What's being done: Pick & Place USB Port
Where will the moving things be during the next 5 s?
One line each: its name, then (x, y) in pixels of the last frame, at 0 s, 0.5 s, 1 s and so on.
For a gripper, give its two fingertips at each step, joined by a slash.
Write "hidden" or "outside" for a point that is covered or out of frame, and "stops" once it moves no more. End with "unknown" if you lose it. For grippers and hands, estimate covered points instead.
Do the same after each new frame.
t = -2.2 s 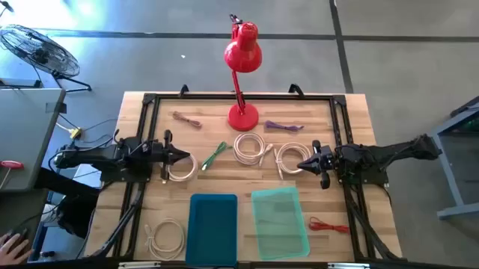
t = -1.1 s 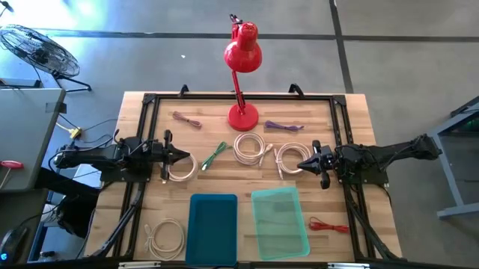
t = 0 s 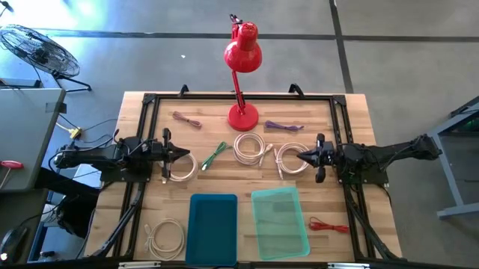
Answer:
purple USB cable: (283, 126) (283, 126) (283, 126) (283, 126) (283, 126) (283, 126) (283, 126) (283, 126) (282, 124) (266, 126) (244, 143)
robot's left gripper: (190, 154)/(190, 154) (190, 146)/(190, 146) (188, 140)/(188, 141) (185, 133)/(189, 143) (186, 133)/(189, 145) (185, 131)/(189, 142) (185, 132)/(189, 143) (186, 133)/(189, 144) (186, 134)/(189, 145) (180, 133)/(182, 146) (208, 139)/(209, 152)
robot's right gripper: (297, 155)/(297, 155) (300, 143)/(300, 143) (305, 122)/(309, 115) (291, 117)/(296, 106) (286, 116)/(290, 108) (285, 126)/(287, 118) (284, 129)/(287, 121) (285, 126)/(285, 125) (282, 124)/(282, 123) (266, 129)/(266, 128) (244, 144)/(244, 143)

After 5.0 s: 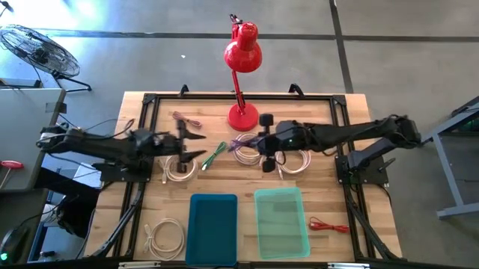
purple USB cable: (244, 143) (240, 154) (239, 155) (239, 154) (238, 153) (237, 152) (223, 156) (202, 170) (198, 192) (208, 205) (213, 211)
robot's left gripper: (208, 139)/(209, 152) (240, 148)/(238, 161) (242, 148)/(240, 161) (242, 148)/(240, 161) (242, 145)/(241, 158) (244, 152)/(244, 154) (228, 155)/(228, 156) (201, 168)/(201, 168) (203, 205)/(202, 207) (212, 217)/(212, 218) (213, 209)/(211, 214)
robot's right gripper: (244, 144)/(244, 143) (242, 153)/(242, 152) (242, 153)/(242, 153) (243, 154)/(243, 153) (244, 154)/(243, 153) (244, 151)/(245, 145) (257, 140)/(259, 131) (267, 141)/(269, 133) (266, 141)/(268, 133) (265, 151)/(266, 143) (270, 155)/(270, 147)

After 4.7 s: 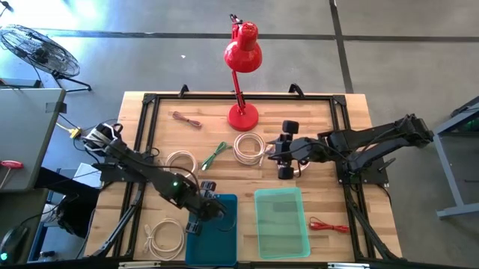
coiled white power cable: (251, 149) (251, 149) (251, 149) (251, 149) (251, 149) (252, 148) (253, 147) (251, 144) (240, 123) (231, 130) (238, 142)
robot's left gripper: (213, 214)/(213, 215) (213, 208)/(211, 217) (220, 177)/(218, 187) (241, 142)/(237, 150) (244, 148)/(238, 155) (247, 153)/(242, 160) (246, 153)/(246, 153) (243, 149)/(243, 149) (233, 137)/(233, 137) (221, 145)/(221, 145) (228, 158)/(228, 158)
robot's right gripper: (267, 152)/(267, 144) (270, 155)/(271, 147) (271, 155)/(271, 147) (281, 140)/(281, 133) (299, 128)/(302, 121) (298, 135)/(300, 127) (298, 136)/(300, 128) (298, 135)/(300, 128) (302, 137)/(304, 130) (312, 172)/(309, 165) (285, 166)/(284, 161)

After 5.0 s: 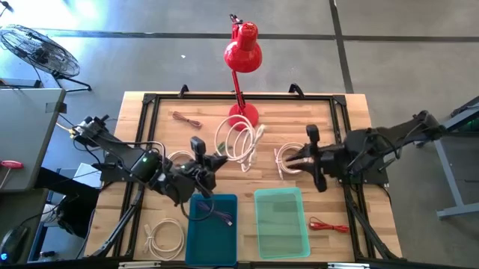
coiled white power cable: (238, 142) (249, 155) (252, 161) (255, 166) (255, 167) (264, 162) (272, 158) (285, 156) (312, 169) (335, 178) (355, 185)
robot's left gripper: (228, 158)/(228, 158) (234, 170)/(234, 170) (237, 177)/(237, 177) (239, 181)/(239, 181) (239, 183)/(239, 183) (239, 181)/(239, 183) (240, 174)/(239, 182) (233, 157)/(233, 164) (228, 155)/(228, 162) (222, 151)/(222, 158) (221, 151)/(222, 158)
robot's right gripper: (285, 166)/(284, 161) (275, 168)/(275, 166) (273, 163)/(276, 152) (265, 164)/(269, 150) (265, 161)/(267, 153) (269, 148)/(269, 148) (281, 135)/(282, 135) (293, 150)/(293, 150) (320, 156)/(320, 155) (345, 162)/(345, 162) (354, 167)/(354, 166)

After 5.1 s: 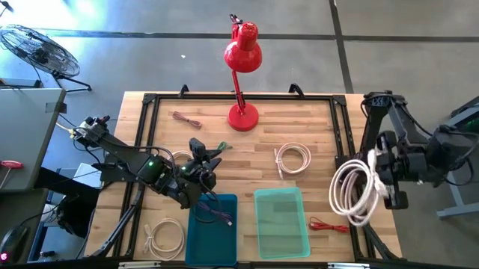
coiled white power cable: (357, 189) (367, 181) (372, 168) (340, 178) (307, 195) (291, 212) (286, 214) (281, 209) stops
robot's left gripper: (221, 151)/(222, 158) (221, 151)/(222, 158) (221, 151)/(221, 158) (219, 150)/(220, 158) (219, 152)/(220, 160) (216, 154)/(217, 161) (216, 154)/(217, 161) (216, 153)/(217, 161) (216, 154)/(216, 161) (215, 153)/(215, 161) (199, 146)/(200, 153)
robot's right gripper: (356, 171)/(356, 171) (364, 157)/(364, 156) (368, 143)/(368, 142) (339, 149)/(339, 149) (294, 183)/(293, 183) (285, 204)/(285, 204) (283, 202)/(283, 201) (284, 199)/(283, 198) (283, 205)/(281, 197) (280, 203)/(276, 192) (277, 172)/(276, 161)

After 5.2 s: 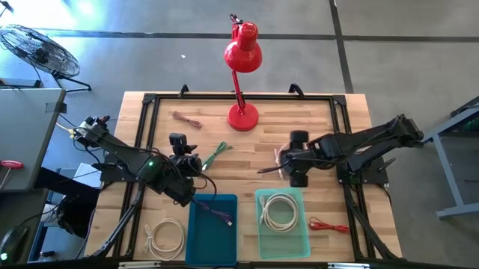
red USB cable: (328, 226) (328, 226) (328, 226) hidden hidden hidden hidden hidden hidden (295, 194) (291, 193)
robot's left gripper: (197, 146)/(198, 153) (198, 147)/(199, 154) (199, 150)/(200, 157) (201, 152)/(202, 160) (201, 155)/(202, 163) (201, 156)/(201, 164) (201, 156)/(202, 164) (201, 158)/(201, 166) (211, 163)/(211, 171) (234, 170)/(234, 178) (239, 160)/(240, 168)
robot's right gripper: (288, 165)/(288, 153) (307, 198)/(307, 187) (318, 217)/(316, 204) (326, 233)/(325, 221) (325, 235)/(325, 222) (328, 234)/(327, 222) (328, 228)/(328, 226) (326, 227)/(326, 226) (332, 212)/(332, 211) (303, 201)/(302, 200) (286, 194)/(286, 193)

